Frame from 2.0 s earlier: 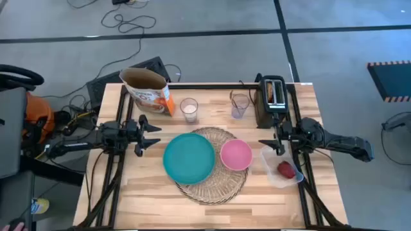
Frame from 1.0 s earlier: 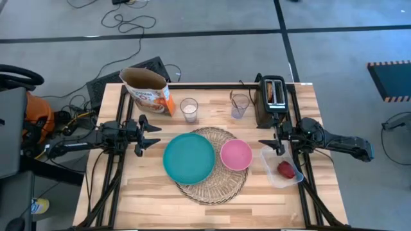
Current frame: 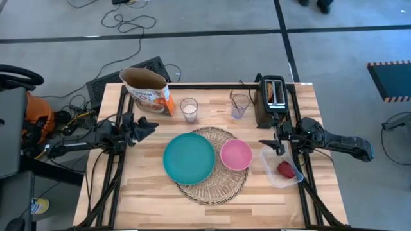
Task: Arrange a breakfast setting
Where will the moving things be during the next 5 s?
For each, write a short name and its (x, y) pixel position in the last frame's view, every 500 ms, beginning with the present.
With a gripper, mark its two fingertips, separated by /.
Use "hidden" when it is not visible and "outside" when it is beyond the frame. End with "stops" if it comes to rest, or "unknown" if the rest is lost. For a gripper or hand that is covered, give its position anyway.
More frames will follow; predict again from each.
Pumpkin O's cereal box: (149, 93) (149, 93) (149, 93) (149, 93) (149, 93) (149, 93) (149, 93) (149, 94) (146, 97) (137, 105) (139, 105)
robot's left gripper: (159, 125)/(155, 129) (157, 119)/(155, 121) (151, 110)/(149, 114) (151, 91)/(155, 97) (156, 88)/(163, 94) (160, 89)/(167, 95) (160, 97)/(166, 103) (163, 99)/(164, 100) (162, 101)/(162, 101) (153, 95)/(153, 95) (153, 96)/(153, 96)

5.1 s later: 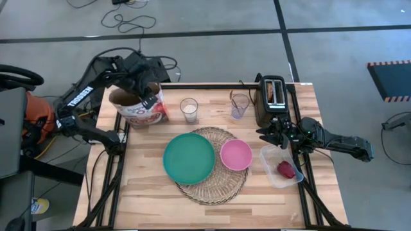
Pumpkin O's cereal box: (139, 105) (139, 105) (139, 105) (139, 106) (140, 109) (144, 116) (146, 121) stops
robot's left gripper: (152, 96)/(153, 96) (143, 92)/(148, 97) (150, 105)/(154, 110) (152, 104)/(152, 104) (153, 114)/(153, 114) (152, 114)/(152, 114) (156, 116)/(156, 117) (156, 116)/(157, 122) (156, 121)/(157, 128) (156, 128)/(157, 130) (158, 129)/(158, 129)
robot's right gripper: (259, 136)/(256, 131) (259, 136)/(256, 131) (259, 136)/(256, 131) (259, 136)/(256, 131) (259, 136)/(256, 131) (259, 136)/(256, 131) (259, 136)/(256, 131) (259, 136)/(256, 131) (261, 131)/(257, 127) (265, 116)/(261, 114) (264, 117)/(260, 115)

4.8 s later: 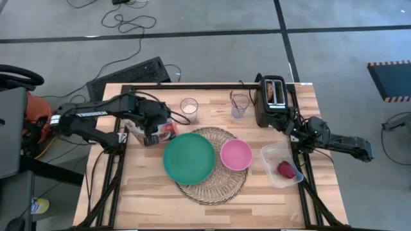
robot's left gripper: (157, 129)/(158, 130) (155, 121)/(155, 121) (154, 123)/(154, 123) (153, 125)/(153, 125) (155, 124)/(155, 124) (158, 125)/(158, 125) (158, 126)/(158, 126) (161, 126)/(161, 126) (162, 123)/(162, 123) (153, 117)/(153, 117) (141, 101)/(141, 102)
robot's right gripper: (264, 116)/(261, 114) (262, 119)/(259, 117) (256, 124)/(254, 121) (240, 131)/(241, 124) (218, 129)/(220, 120) (181, 129)/(184, 118) (168, 125)/(171, 115) (167, 127)/(170, 115) (168, 122)/(169, 121) (167, 117)/(167, 117) (162, 113)/(162, 113)

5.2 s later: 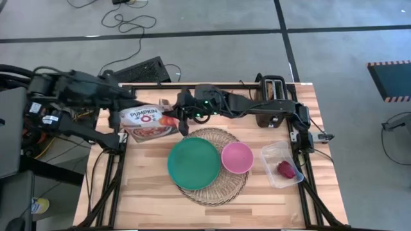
Pumpkin O's cereal box: (150, 121) (163, 116) (183, 114) (204, 112) (216, 111) (213, 110) (211, 109) (209, 106) (206, 106) (203, 105) (199, 106)
robot's left gripper: (137, 98)/(138, 103) (126, 77)/(127, 87) (138, 79)/(141, 89) (171, 100)/(173, 109) (181, 109)/(183, 119) (184, 109)/(186, 126) (191, 110)/(194, 126) (192, 110)/(195, 125) (192, 113)/(193, 121) (183, 110)/(185, 117) (179, 110)/(180, 117)
robot's right gripper: (162, 113)/(163, 113) (186, 111)/(186, 110) (219, 105)/(219, 105) (242, 102)/(242, 101) (244, 103)/(244, 103) (244, 103)/(244, 102) (234, 104)/(234, 103) (231, 101)/(231, 101) (229, 103)/(229, 102) (228, 104)/(229, 97) (231, 107)/(230, 95)

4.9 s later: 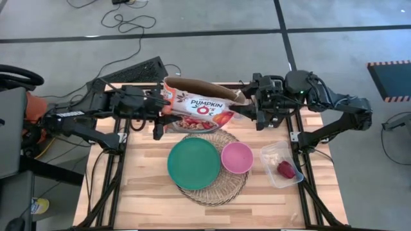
Pumpkin O's cereal box: (200, 106) (197, 107) (198, 114) (201, 125) (203, 134) (204, 139) (203, 145) (200, 150) (198, 150) (196, 150) (199, 147)
robot's left gripper: (180, 110)/(181, 117) (173, 111)/(174, 116) (173, 115)/(173, 118) (175, 126)/(175, 129) (183, 134)/(183, 137) (190, 136)/(190, 139) (189, 144)/(189, 147) (187, 149)/(187, 151) (187, 146)/(187, 148) stops
robot's right gripper: (230, 107)/(229, 96) (248, 110)/(246, 99) (251, 121)/(251, 111) (263, 141)/(261, 133) (278, 160)/(275, 150) (286, 166)/(282, 157) (286, 164)/(283, 155) (278, 169)/(276, 159) (269, 172)/(268, 164) (263, 171)/(263, 163) (263, 170)/(263, 162)

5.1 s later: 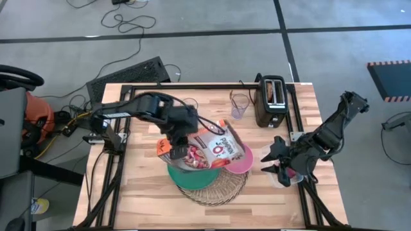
Pumpkin O's cereal box: (200, 146) (198, 127) (185, 112) (186, 104) (187, 106) (187, 105) (188, 103) (189, 100) (195, 91) (217, 72) (215, 71)
robot's left gripper: (187, 144)/(187, 146) (172, 127)/(171, 130) (159, 114)/(158, 117) (159, 110)/(158, 113) (161, 113)/(160, 116) (164, 110)/(164, 113) (166, 108)/(165, 112) (167, 101)/(166, 114) (148, 84)/(148, 99) (148, 89)/(148, 103) (179, 110)/(177, 124)
robot's right gripper: (261, 170)/(261, 161) (244, 158)/(244, 150) (209, 147)/(210, 132) (198, 134)/(205, 115) (197, 135)/(200, 115) (195, 133)/(197, 113) (196, 130)/(197, 117) (196, 129)/(196, 118) (202, 121)/(203, 110) (219, 103)/(220, 93) (216, 104)/(217, 94)

